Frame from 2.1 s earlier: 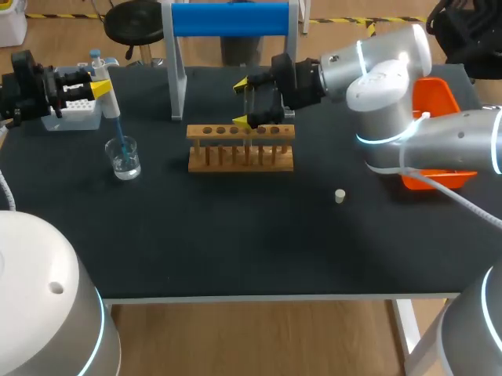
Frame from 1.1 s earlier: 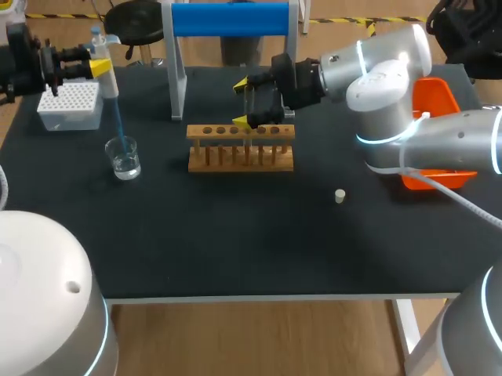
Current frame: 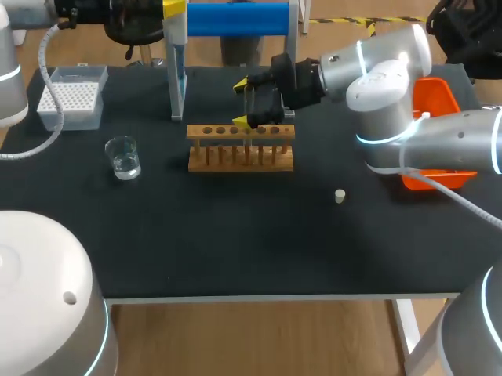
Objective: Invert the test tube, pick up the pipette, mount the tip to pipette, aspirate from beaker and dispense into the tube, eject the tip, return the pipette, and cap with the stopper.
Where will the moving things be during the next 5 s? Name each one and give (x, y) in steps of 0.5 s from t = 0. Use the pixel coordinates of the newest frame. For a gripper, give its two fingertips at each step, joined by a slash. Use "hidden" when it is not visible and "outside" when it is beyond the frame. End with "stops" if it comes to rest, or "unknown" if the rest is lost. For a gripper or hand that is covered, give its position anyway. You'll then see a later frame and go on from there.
white and blue pipette: (176, 14) (194, 10) (211, 6) (226, 3) (231, 2) (231, 2) (231, 2) (231, 2) (231, 2) (236, 2) (244, 1)
translucent blue pipette tip: (181, 88) (198, 84) (215, 81) (228, 78) (231, 75) (231, 75) (231, 75) (231, 75) (231, 75) (236, 74) (243, 72)
robot's left gripper: outside/(186, 1) outside/(185, 1) outside outside outside outside outside outside outside outside outside

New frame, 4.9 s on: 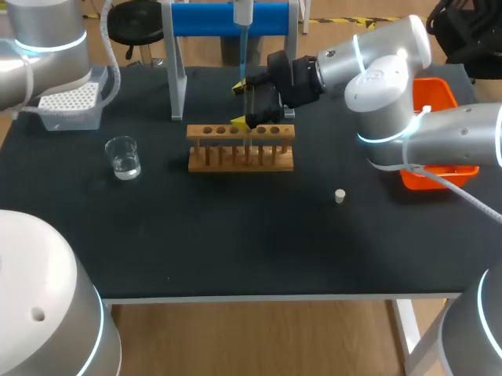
translucent blue pipette tip: (242, 73) (247, 70) (248, 72) (249, 74) (250, 75) (250, 77) (250, 78) (251, 79) (251, 81) (249, 81) (246, 78)

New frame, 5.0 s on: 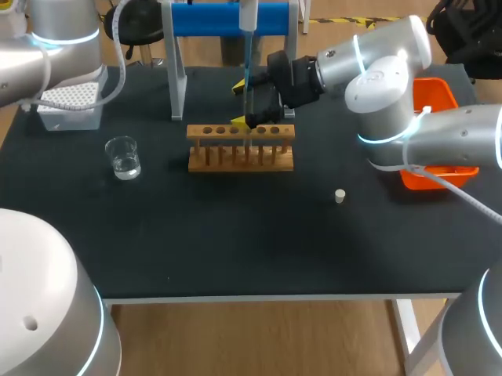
white and blue pipette: (249, 4) (254, 3) (254, 5) (250, 6) (250, 8) (252, 10) (252, 13) (251, 15) (251, 18) (251, 20) (250, 22)
translucent blue pipette tip: (246, 78) (252, 78) (252, 81) (248, 81) (248, 83) (249, 85) (249, 87) (249, 89) (249, 91) stops
robot's left gripper: outside outside outside outside outside outside outside outside outside/(259, 2) outside/(258, 5) (261, 0)/(259, 7)

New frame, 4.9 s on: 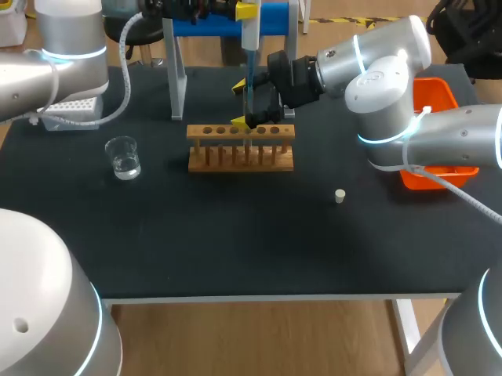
robot's right gripper: (230, 123)/(231, 94) (230, 123)/(231, 94) (230, 123)/(231, 94) (230, 123)/(231, 94) (230, 123)/(231, 94) (230, 123)/(231, 94) (231, 123)/(232, 94) (245, 120)/(247, 92) (282, 103)/(283, 74) (316, 46)/(314, 22) outside

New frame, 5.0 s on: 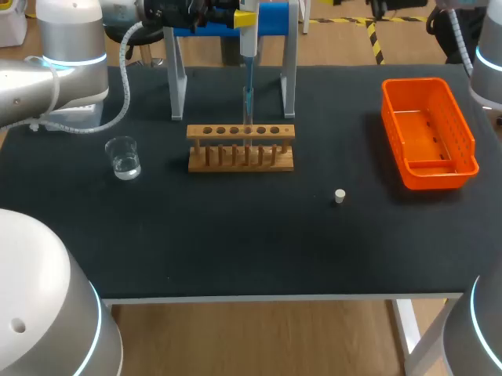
robot's right gripper: outside outside outside outside outside outside outside outside outside outside (317, 4)/outside

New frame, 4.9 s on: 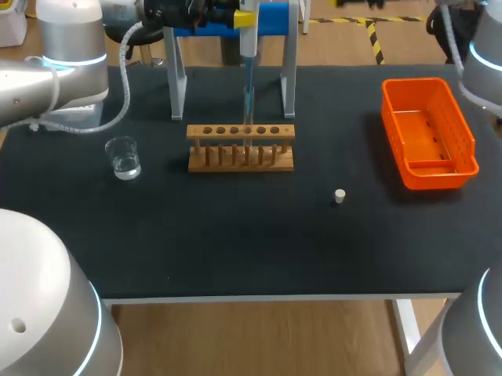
robot's right gripper: outside (324, 52)/(321, 16) (293, 94)/(290, 61) (267, 114)/(262, 83) (248, 120)/(246, 93) (237, 125)/(237, 98) (235, 127)/(235, 100) (231, 127)/(232, 100) (227, 127)/(228, 100) stops

